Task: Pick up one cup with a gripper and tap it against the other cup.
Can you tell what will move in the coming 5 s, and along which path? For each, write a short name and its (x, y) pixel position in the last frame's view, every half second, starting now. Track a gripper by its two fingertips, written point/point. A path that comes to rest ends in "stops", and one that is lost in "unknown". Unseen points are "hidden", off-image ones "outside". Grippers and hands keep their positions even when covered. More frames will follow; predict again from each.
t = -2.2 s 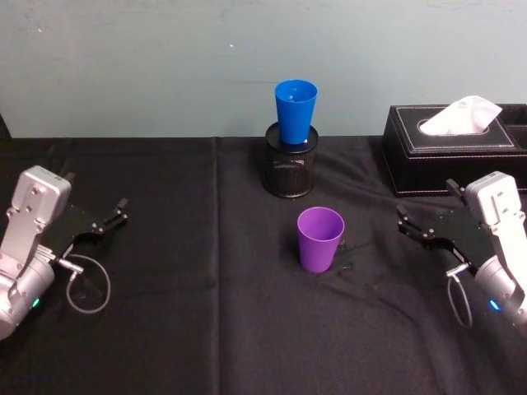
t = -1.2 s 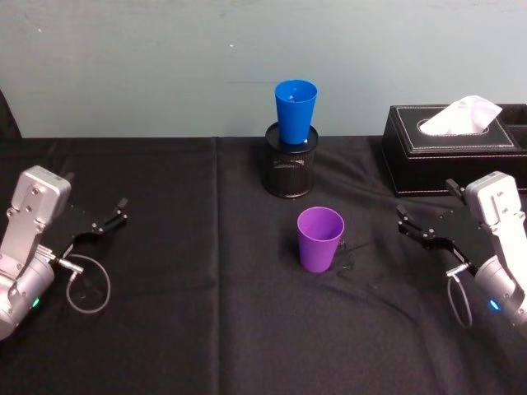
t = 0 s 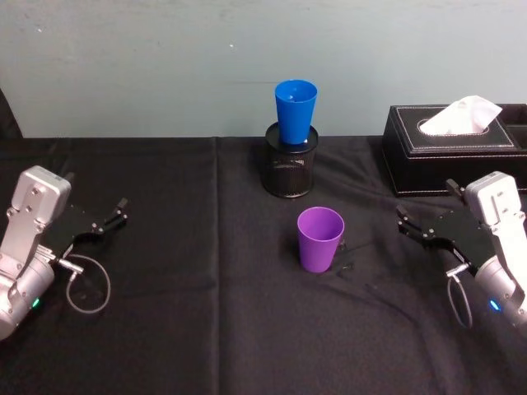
purple plastic cup: (319, 238) (319, 238) (319, 238) (319, 238) (321, 221) (323, 204) (325, 192) stops
robot's right gripper: (402, 210)/(448, 185) (387, 245)/(430, 214) (337, 262)/(375, 230) (305, 252)/(342, 222) (301, 238)/(332, 217) (304, 210)/(333, 189) (304, 195)/(333, 171) stops

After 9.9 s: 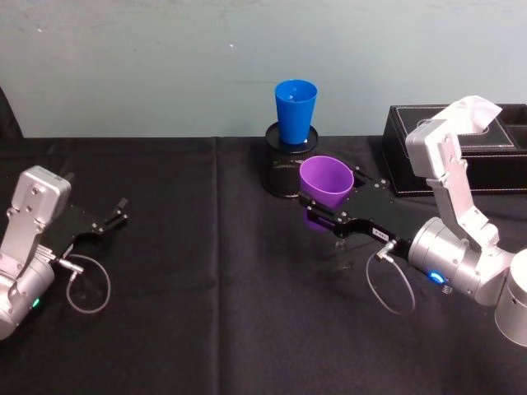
purple plastic cup: (325, 192) (325, 192) (325, 192) (325, 192) (324, 181) (320, 152) (306, 145) (304, 140) (304, 136) stops
robot's right gripper: (303, 196)/(332, 171) (303, 196)/(332, 171) (303, 196)/(332, 171) (303, 196)/(332, 171) (303, 186)/(332, 161) (301, 150)/(329, 132) (287, 145)/(314, 129) (283, 139)/(312, 123) (286, 134)/(314, 119) stops

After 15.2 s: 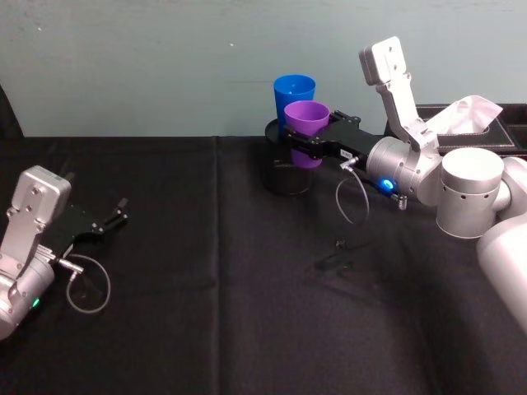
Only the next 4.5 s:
purple plastic cup: (306, 132) (306, 132) (306, 132) (306, 135) (311, 156) (321, 202) (319, 225) (319, 235) stops
robot's right gripper: (287, 131)/(316, 116) (287, 131)/(316, 116) (287, 131)/(316, 116) (287, 131)/(316, 116) (289, 152)/(318, 134) (301, 208)/(330, 188) (299, 227)/(329, 207) (296, 237)/(330, 215) (305, 208)/(349, 184) (356, 180)/(405, 162)

